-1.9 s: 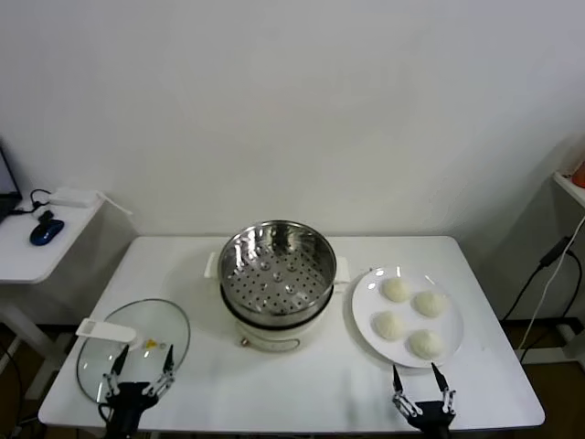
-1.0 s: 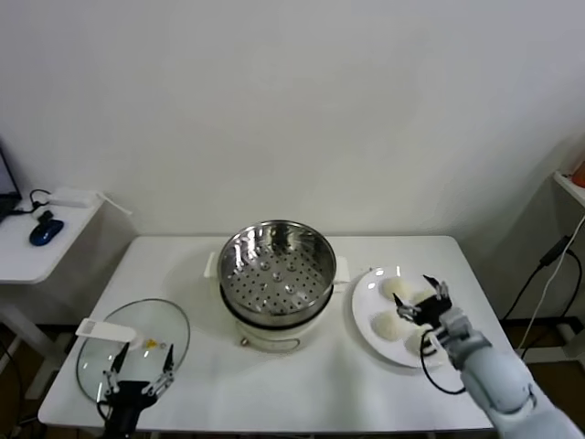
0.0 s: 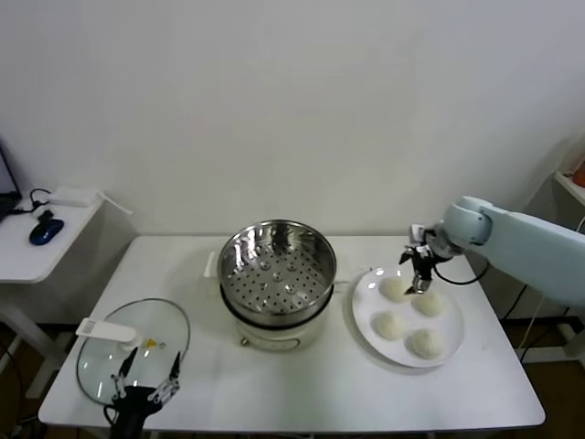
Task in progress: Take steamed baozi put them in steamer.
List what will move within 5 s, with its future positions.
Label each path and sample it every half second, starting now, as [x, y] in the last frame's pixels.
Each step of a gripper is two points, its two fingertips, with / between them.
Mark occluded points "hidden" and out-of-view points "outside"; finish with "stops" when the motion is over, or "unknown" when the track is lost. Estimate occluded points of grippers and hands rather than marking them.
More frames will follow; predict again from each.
white baozi: [396, 289] [395, 289] [395, 289] [391, 274] [363, 240] [310, 229] [282, 246] [273, 252] stops
robot's left gripper: [136, 343]/[178, 347] [134, 347]/[175, 351] [133, 351]/[173, 355] [128, 351]/[169, 355] [132, 348]/[174, 352] [132, 345]/[173, 349] [130, 346]/[171, 349] [130, 346]/[171, 349] [129, 346]/[171, 350] [131, 348]/[172, 352] [133, 351]/[174, 355]
robot's right gripper: [407, 263]/[413, 292] [402, 270]/[408, 298] [399, 276]/[405, 300] [394, 263]/[400, 279] [345, 210]/[359, 227] [292, 225]/[312, 235] [269, 240]/[288, 247] [265, 232]/[295, 246] [332, 207]/[352, 235] [394, 272]/[403, 305] [401, 303]/[407, 337]

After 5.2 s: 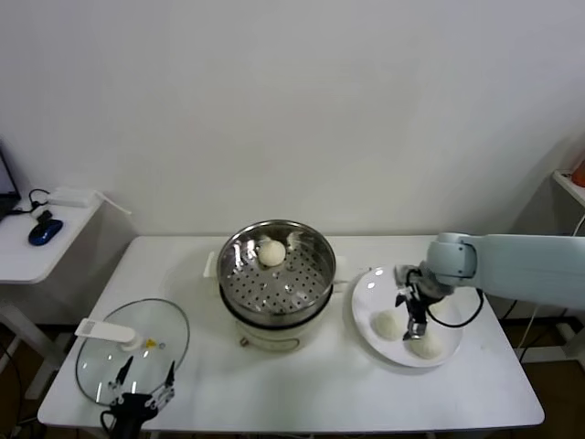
white baozi: [389, 325] [389, 325] [388, 325] [389, 309] [338, 276] [286, 243] [255, 265] [250, 273] stops
robot's right gripper: [397, 303]/[403, 336] [390, 304]/[395, 336] [389, 309]/[393, 334] [388, 289]/[392, 311] [350, 239]/[353, 263] [275, 233]/[276, 257] [254, 253]/[254, 276] [253, 247]/[252, 279] [329, 243]/[337, 275] [408, 288]/[422, 322] [425, 313]/[439, 348]

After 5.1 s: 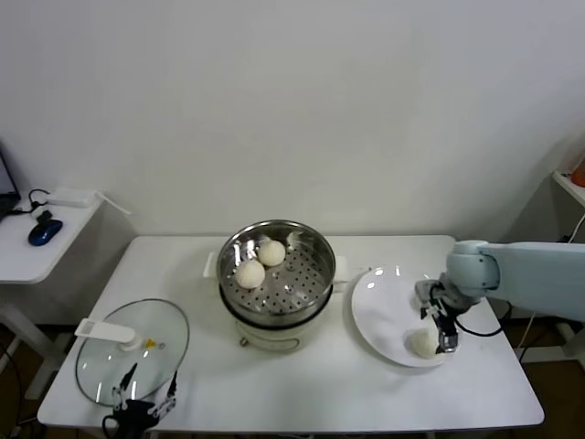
white baozi: [426, 343] [425, 343] [421, 342] [398, 284] [319, 269] [283, 291] [275, 294] stops
robot's right gripper: [426, 317]/[439, 351] [427, 323]/[438, 357] [423, 326]/[431, 348] [389, 267]/[403, 289] [307, 256]/[331, 273] [270, 280]/[295, 289] [258, 277]/[290, 288] [336, 241]/[366, 264] [412, 254]/[431, 285] [436, 274]/[449, 305] [432, 279]/[441, 310]

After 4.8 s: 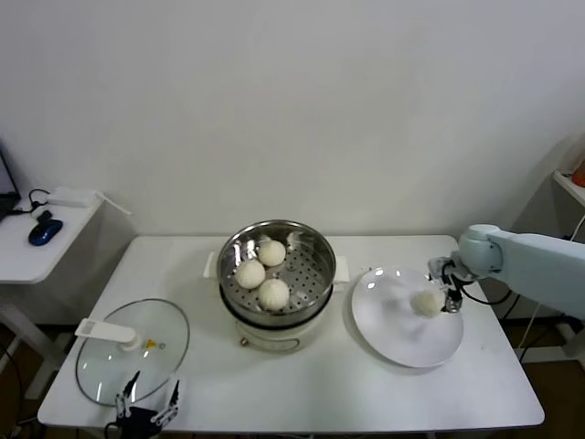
white baozi: [430, 303] [428, 302] [420, 292] [404, 269] [369, 241] [307, 241] [305, 266] [306, 273] stops
robot's left gripper: [140, 366]/[179, 374] [139, 367]/[178, 376] [137, 366]/[176, 374] [137, 365]/[175, 374] [138, 358]/[176, 367] [133, 357]/[172, 365] [133, 360]/[172, 368] [131, 357]/[170, 365] [133, 352]/[173, 359] [143, 354]/[182, 362] [147, 360]/[186, 368]
robot's right gripper: [434, 277]/[444, 308] [431, 283]/[440, 313] [431, 287]/[437, 310] [423, 268]/[428, 291] [376, 225]/[378, 252] [316, 224]/[317, 251] [311, 250]/[312, 275] [310, 247]/[311, 279] [315, 222]/[304, 255] [335, 197]/[311, 228] [375, 235]/[342, 257]

